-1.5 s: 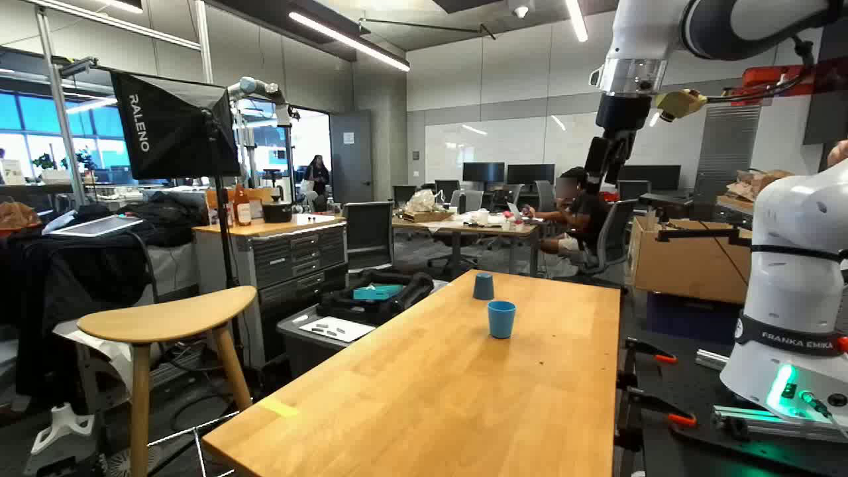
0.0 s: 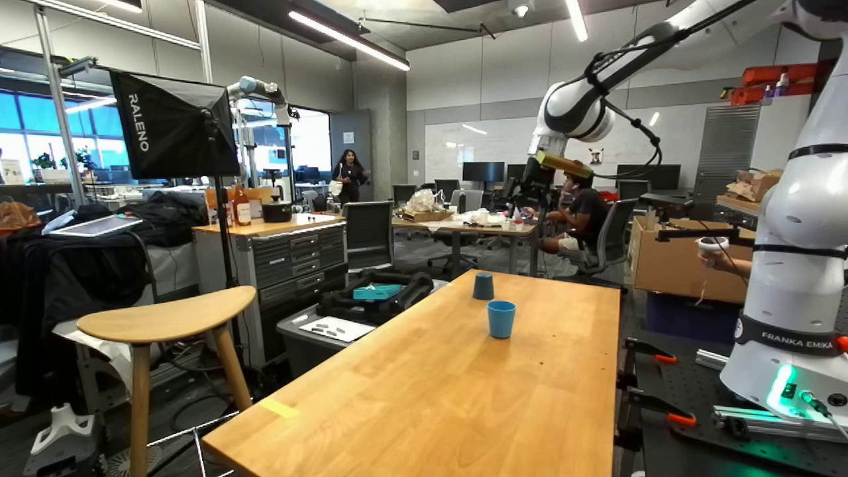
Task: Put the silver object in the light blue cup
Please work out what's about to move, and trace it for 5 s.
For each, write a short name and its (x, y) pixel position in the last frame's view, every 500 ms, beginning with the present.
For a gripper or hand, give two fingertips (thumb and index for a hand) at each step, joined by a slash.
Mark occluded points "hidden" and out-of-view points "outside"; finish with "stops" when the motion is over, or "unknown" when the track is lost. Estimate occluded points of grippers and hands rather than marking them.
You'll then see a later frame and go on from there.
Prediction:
small silver object: hidden hidden hidden hidden hidden hidden (501, 296) (492, 278) (496, 279) (504, 299) (504, 306)
operator's hand: (706, 245)/(700, 253) (707, 272)/(698, 280) (717, 282)/(706, 289) (715, 292)/(705, 299) (715, 295)/(705, 302) (719, 289)/(708, 294) (732, 253)/(722, 260) (736, 251)/(728, 257) (727, 268)/(716, 276) (721, 275)/(711, 283) (719, 272)/(708, 280)
gripper: (540, 222)/(512, 217) (525, 265)/(498, 264) (527, 290)/(500, 291) (527, 299)/(499, 299) (526, 305)/(498, 304) (518, 312)/(503, 311) (505, 304)/(495, 303) (498, 281)/(488, 278) (503, 284)/(493, 282) (511, 304)/(500, 302) (512, 311)/(498, 309)

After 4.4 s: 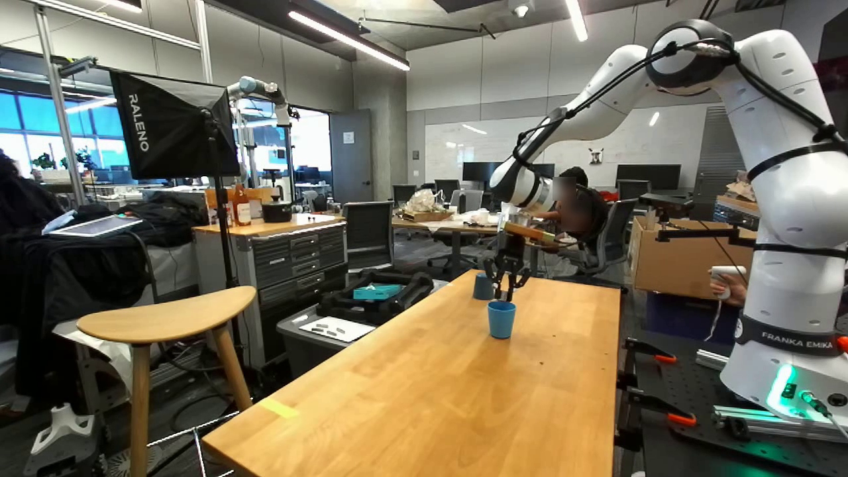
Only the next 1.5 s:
operator's hand: (722, 276)/(712, 284) (718, 274)/(708, 282) (722, 261)/(711, 269) (734, 222)/(723, 232)

